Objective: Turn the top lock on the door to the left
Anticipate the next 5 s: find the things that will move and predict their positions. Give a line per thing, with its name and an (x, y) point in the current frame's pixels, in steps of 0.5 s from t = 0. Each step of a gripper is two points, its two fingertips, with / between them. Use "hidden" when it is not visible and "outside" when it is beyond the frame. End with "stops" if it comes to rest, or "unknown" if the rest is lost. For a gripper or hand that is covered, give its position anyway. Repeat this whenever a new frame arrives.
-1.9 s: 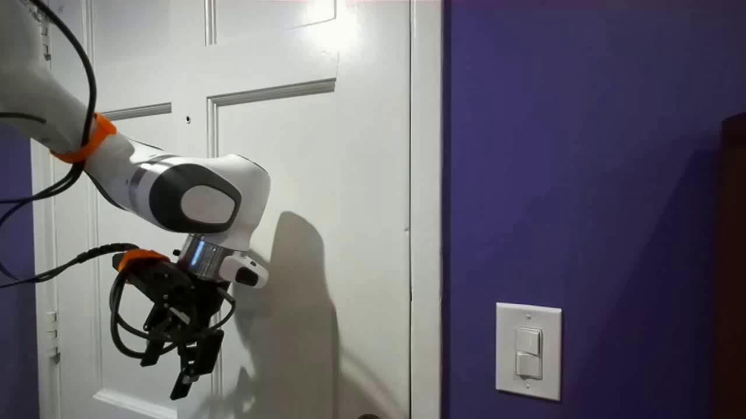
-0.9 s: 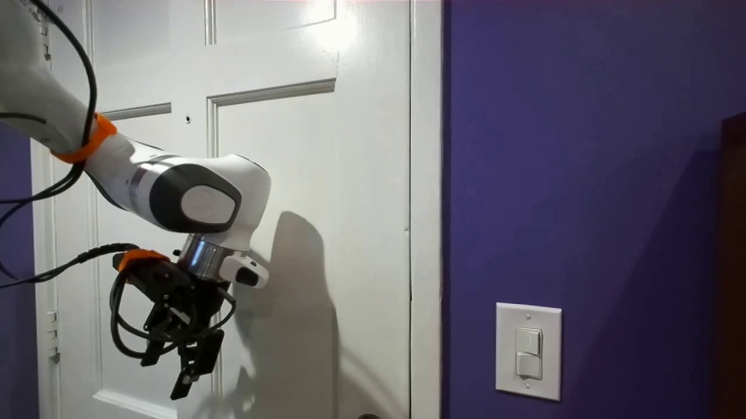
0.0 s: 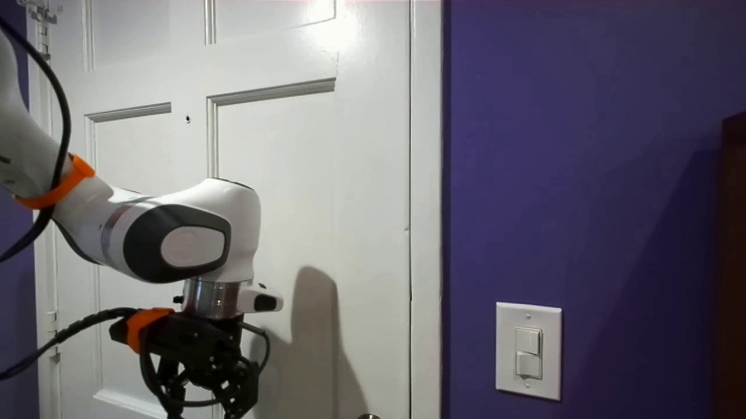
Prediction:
gripper: outside/(179, 417) outside outside outside outside outside outside outside outside outside outside

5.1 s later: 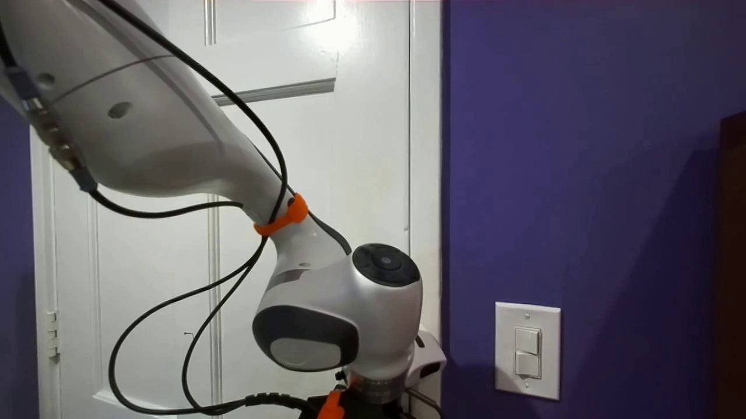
gripper: outside outside outside outside outside outside outside outside outside outside (369, 414)/outside

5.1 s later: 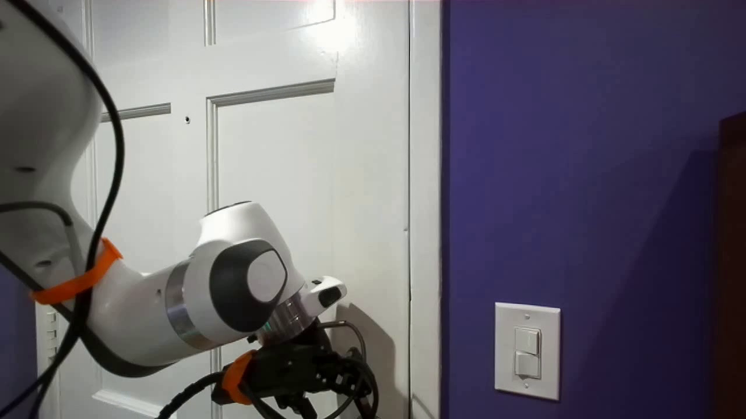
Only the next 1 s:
gripper: (366, 414)/outside (359, 394)/(308, 392) (364, 381)/(311, 372)

